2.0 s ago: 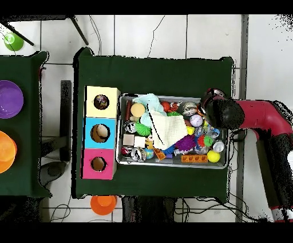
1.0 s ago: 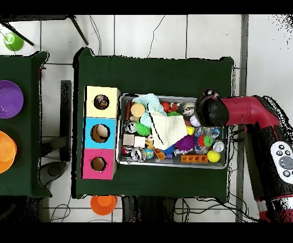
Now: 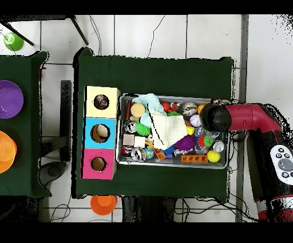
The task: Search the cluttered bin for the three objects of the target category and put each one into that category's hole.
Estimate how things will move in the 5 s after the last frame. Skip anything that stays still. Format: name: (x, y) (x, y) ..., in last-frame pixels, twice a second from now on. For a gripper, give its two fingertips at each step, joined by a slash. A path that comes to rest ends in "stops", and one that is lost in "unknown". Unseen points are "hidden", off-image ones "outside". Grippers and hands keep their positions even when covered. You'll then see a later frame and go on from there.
floral fabric scrunchie: hidden hidden hidden hidden hidden hidden hidden (202, 117) (193, 114) (176, 110) (156, 106)
gripper: (210, 113)/(214, 105) (212, 118)/(216, 110) (213, 121)/(217, 113) (212, 123)/(216, 115) (211, 123)/(212, 120) (211, 123)/(211, 123) (211, 121)/(211, 121) (210, 117)/(210, 117) (197, 115)/(197, 115) (178, 112)/(178, 112) (159, 105)/(159, 105)

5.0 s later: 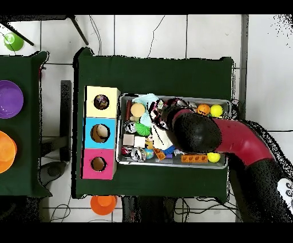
floral fabric scrunchie: (158, 106) (137, 102) (112, 100) (94, 99) (104, 97) (111, 96) (120, 96) (121, 96) (118, 97) (110, 97) (104, 97)
gripper: (162, 106)/(162, 106) (144, 101)/(144, 101) (113, 100)/(113, 100) (97, 98)/(97, 98) (110, 96)/(110, 96) (116, 96)/(116, 96) (122, 96)/(122, 96) (123, 96)/(123, 96) (122, 96)/(122, 96) (113, 96)/(113, 96) (107, 96)/(107, 96)

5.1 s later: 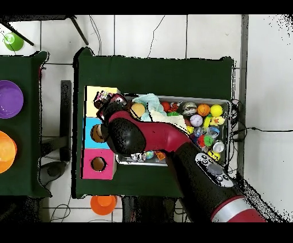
floral fabric scrunchie: (103, 97) (102, 98) (101, 100) (100, 101) (99, 104) (98, 105) (96, 106) (94, 108) (93, 108) (96, 108) (99, 106)
gripper: (107, 96)/(107, 96) (106, 97)/(106, 97) (105, 99)/(105, 99) (104, 101)/(104, 101) (101, 105)/(101, 105) (98, 105)/(98, 105) (97, 105)/(97, 105) (93, 109)/(99, 102) (93, 109)/(99, 102) (97, 109)/(103, 102) (101, 108)/(106, 100)

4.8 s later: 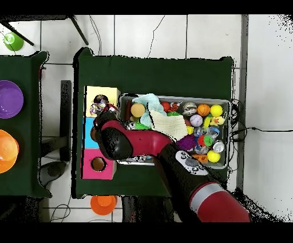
floral fabric scrunchie: (98, 107) (99, 104) (100, 102) (99, 102) (99, 102) (99, 102) (100, 101) (101, 101) hidden hidden hidden
gripper: (99, 109)/(105, 101) (101, 105)/(106, 98) (99, 103)/(105, 96) (100, 102)/(105, 95) stops

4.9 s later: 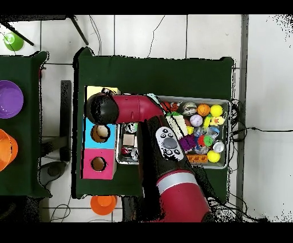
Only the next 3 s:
gripper: (102, 103)/(106, 94) (103, 105)/(108, 96) (105, 108)/(110, 100) (108, 116)/(113, 107) (109, 116)/(113, 108) (110, 117)/(114, 109) (117, 111)/(122, 102)

